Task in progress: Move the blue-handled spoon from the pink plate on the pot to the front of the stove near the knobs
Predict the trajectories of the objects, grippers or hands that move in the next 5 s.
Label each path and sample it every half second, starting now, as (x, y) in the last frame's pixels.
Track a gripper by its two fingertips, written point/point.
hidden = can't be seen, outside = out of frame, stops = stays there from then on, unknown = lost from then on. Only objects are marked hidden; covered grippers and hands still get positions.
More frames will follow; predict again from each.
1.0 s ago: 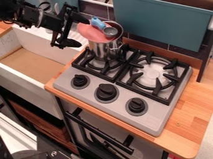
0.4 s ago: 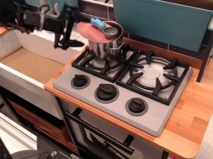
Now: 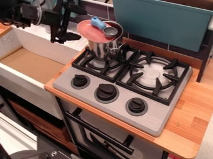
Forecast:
black robot gripper: (81, 38)/(87, 13) (84, 33)/(95, 10) (97, 27)/(110, 5) (104, 24)/(116, 7) (103, 24)/(115, 8) (94, 33)/(106, 19) (93, 33)/(104, 20) (97, 27)/(106, 17) (98, 29)/(104, 19) (98, 30)/(103, 22) (101, 31)/(104, 24)

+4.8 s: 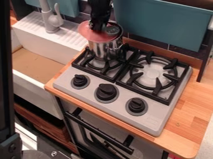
blue-handled spoon: (106, 28) (112, 26) (119, 25) (125, 24) (137, 40) (143, 57) (144, 73) (137, 79) (127, 82) (126, 86) (125, 88)
black robot gripper: (99, 31)/(102, 24) (104, 31)/(107, 23) (109, 30)/(112, 23) (114, 29)/(117, 23) (125, 44)/(128, 37) (132, 60)/(135, 53) (134, 74)/(137, 68) (127, 81)/(131, 74) (118, 84)/(121, 77) (118, 88)/(122, 81) (118, 91)/(122, 84)

